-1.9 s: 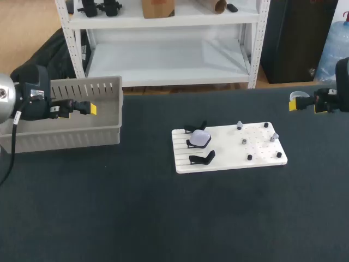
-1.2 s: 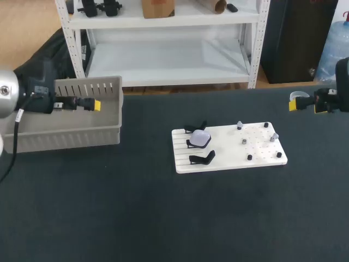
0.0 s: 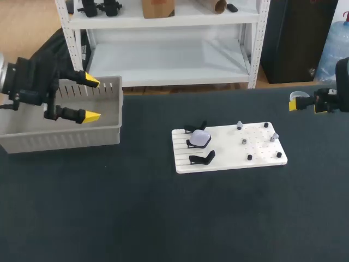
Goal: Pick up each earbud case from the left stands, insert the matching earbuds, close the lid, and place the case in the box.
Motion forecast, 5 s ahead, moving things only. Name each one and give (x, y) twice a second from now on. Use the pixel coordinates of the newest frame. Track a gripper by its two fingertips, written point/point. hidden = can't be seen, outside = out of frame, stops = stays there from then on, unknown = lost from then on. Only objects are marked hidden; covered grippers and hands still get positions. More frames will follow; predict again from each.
robot's left gripper: (99, 85)/(99, 115) (123, 99)/(122, 126) (151, 112)/(154, 137) (166, 115)/(169, 139) (174, 119)/(179, 142) (184, 124)/(189, 145) (192, 128)/(195, 145) (195, 133)/(198, 145) (198, 136)/(200, 145) (200, 138)/(201, 145) (201, 139)/(201, 144)

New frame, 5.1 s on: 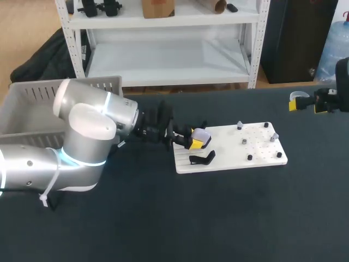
lavender earbud case: (201, 136) (196, 127) (206, 118) (214, 113) (220, 111) (223, 112) (219, 111) (212, 110) (205, 108) (197, 103) (191, 100)
robot's left gripper: (201, 139)/(202, 144) (198, 130)/(198, 136) (206, 117)/(207, 123) (216, 113)/(217, 120) (221, 113)/(222, 119) (225, 113)/(226, 120) (226, 115)/(227, 121) (226, 117)/(227, 124) (214, 114)/(215, 120) (199, 107)/(200, 112) (194, 104)/(195, 110)
robot's right gripper: (292, 107)/(315, 110) (292, 107)/(315, 110) (283, 107)/(307, 108) (254, 118)/(278, 118) (234, 123)/(259, 121) (229, 123)/(254, 121) (230, 120)/(255, 118) (230, 112)/(255, 109) (249, 114)/(275, 105) (263, 129)/(291, 119) (269, 141)/(293, 128)

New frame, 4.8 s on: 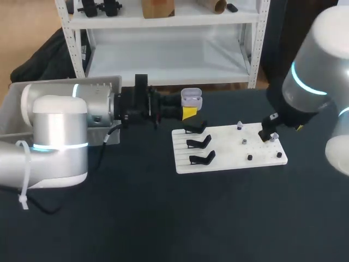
lavender earbud: (275, 137) (275, 137) (275, 137) (275, 137) (275, 137) (275, 137) hidden hidden hidden hidden (236, 103)
robot's right gripper: (266, 139)/(295, 127) (272, 141)/(288, 131) (273, 142)/(285, 134) (271, 142)/(283, 135) (273, 143)/(284, 137) (273, 142)/(282, 137) (277, 139)/(281, 137) (269, 124)/(274, 121) (254, 111)/(259, 108) (256, 111)/(261, 109) (233, 104)/(240, 103)

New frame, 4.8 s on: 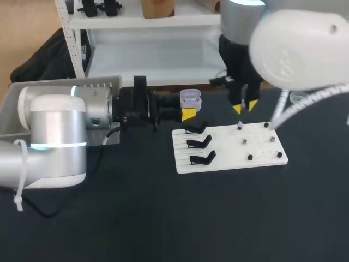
lavender earbud: (243, 105) (226, 100) (210, 95) (200, 92) hidden hidden hidden hidden hidden (194, 100) (194, 100)
robot's right gripper: (242, 110)/(248, 108) (220, 98)/(227, 98) (215, 94)/(223, 94) (200, 94)/(207, 95) (192, 96)/(199, 97) (193, 97)/(200, 98) (195, 100)/(201, 100) (194, 102)/(200, 102) (193, 103)/(200, 103) (186, 95)/(203, 95) (205, 98)/(225, 101)

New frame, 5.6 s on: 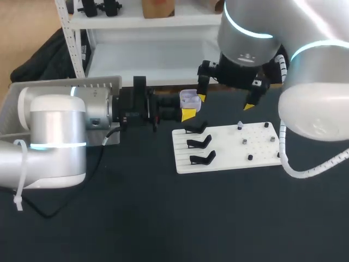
robot's right gripper: (207, 99)/(245, 106) (220, 95)/(257, 107) (226, 112)/(257, 125) (229, 113)/(251, 122) (232, 120)/(244, 125) (235, 122)/(247, 127) (235, 125)/(246, 130) (236, 125)/(246, 129) (236, 125)/(244, 129) stops

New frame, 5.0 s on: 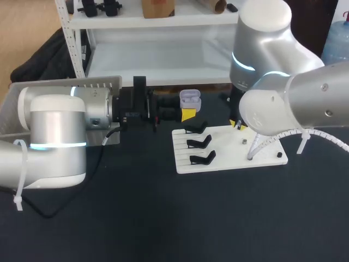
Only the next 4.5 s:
lavender earbud: (239, 124) (239, 111) (240, 93) (222, 92) (204, 91) (198, 94) (192, 96) (190, 98) (190, 100) (188, 101)
robot's right gripper: (237, 126)/(242, 129) (237, 113)/(243, 115) (237, 96)/(244, 96) (225, 77)/(231, 76) (202, 92)/(208, 90) (190, 98)/(196, 96) (186, 97)/(191, 94) (188, 97)/(193, 95) (186, 100)/(191, 98) (186, 102)/(191, 100)

